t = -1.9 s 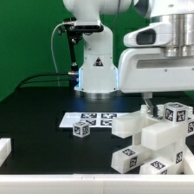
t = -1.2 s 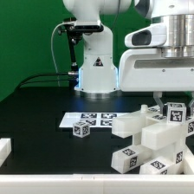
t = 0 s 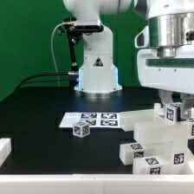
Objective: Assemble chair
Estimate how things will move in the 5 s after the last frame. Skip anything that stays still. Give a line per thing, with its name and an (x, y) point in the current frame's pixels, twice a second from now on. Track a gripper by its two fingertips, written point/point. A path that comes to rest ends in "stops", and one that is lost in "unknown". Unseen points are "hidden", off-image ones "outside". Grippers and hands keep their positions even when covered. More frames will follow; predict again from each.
gripper: (172, 114)/(182, 116) (164, 112)/(186, 118) (149, 100)/(174, 103) (134, 98)/(159, 100) (122, 98)/(152, 98) (95, 93)/(124, 93) (90, 96)/(120, 96) (83, 98)/(110, 99) (68, 111)/(92, 113) (67, 115)/(90, 119) (66, 122)/(88, 127)

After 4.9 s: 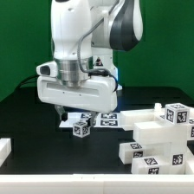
white tagged cube nut: (81, 129) (81, 129) (80, 129) (81, 122) (82, 121) (82, 119) (80, 122) (72, 125) (69, 125) (68, 128) (67, 129)
gripper: (66, 121)/(89, 125) (67, 125)/(90, 130) (70, 126)/(89, 131) (76, 121)/(88, 121) (76, 121)/(88, 121) (75, 119)/(87, 119) (76, 122)/(86, 124) (72, 124)/(79, 127) (71, 124)/(74, 127) (70, 126)/(70, 130) (72, 124)/(78, 132)

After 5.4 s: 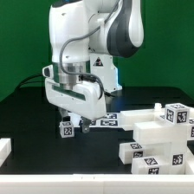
white tagged cube nut: (67, 129) (67, 131) (67, 131) (67, 131) (69, 130) (71, 130) (74, 130) (76, 130) (76, 130) (76, 130) (75, 128)
gripper: (67, 124)/(83, 131) (61, 127)/(86, 128) (55, 128)/(81, 127) (56, 130)/(82, 126) (63, 129)/(74, 128) (63, 128)/(74, 128) (63, 127)/(85, 126) (63, 132)/(91, 133) (64, 131)/(90, 131) (64, 128)/(89, 130) (71, 128)/(81, 129)

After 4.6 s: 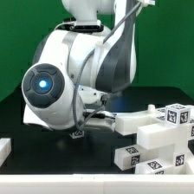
white tagged cube nut: (76, 130) (75, 127) (75, 127) (75, 127) (73, 130) (73, 130) (72, 130) (72, 130) (72, 130) (73, 128) (75, 126)
gripper: (64, 128)/(89, 130) (72, 128)/(80, 129) (72, 128)/(79, 129) (72, 128)/(79, 129) (72, 128)/(79, 129) (63, 127)/(87, 129) (58, 131)/(83, 126) (56, 131)/(82, 125) (59, 132)/(85, 128) (67, 131)/(75, 129) (70, 130)/(70, 130)

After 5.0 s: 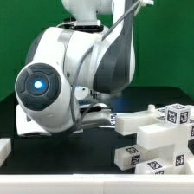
white tagged cube nut: (75, 126) (76, 125) (76, 125) (76, 125) (76, 125) (76, 125) (78, 124) (78, 125) (72, 125) (66, 126) (67, 126)
gripper: (70, 130)/(70, 130) (67, 122)/(76, 121) (57, 118)/(81, 109) (58, 121)/(83, 112) (55, 119)/(80, 111) (52, 120)/(77, 115) (59, 124)/(84, 120) (59, 126)/(84, 121) (53, 126)/(78, 122) (60, 125)/(71, 123) (62, 124)/(73, 123)

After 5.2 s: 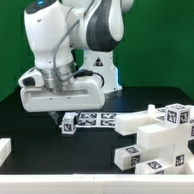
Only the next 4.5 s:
white tagged cube nut: (69, 126) (69, 126) (69, 126) (69, 126) (69, 126) (69, 125) (65, 125) (61, 125) (55, 126) (54, 127)
gripper: (62, 124)/(74, 124) (56, 124)/(80, 123) (55, 128)/(79, 126) (58, 127)/(82, 126) (57, 129)/(80, 128) (62, 129)/(73, 129) (58, 125)/(69, 124) (55, 127)/(66, 127) (45, 125)/(56, 127) (42, 126)/(66, 128)

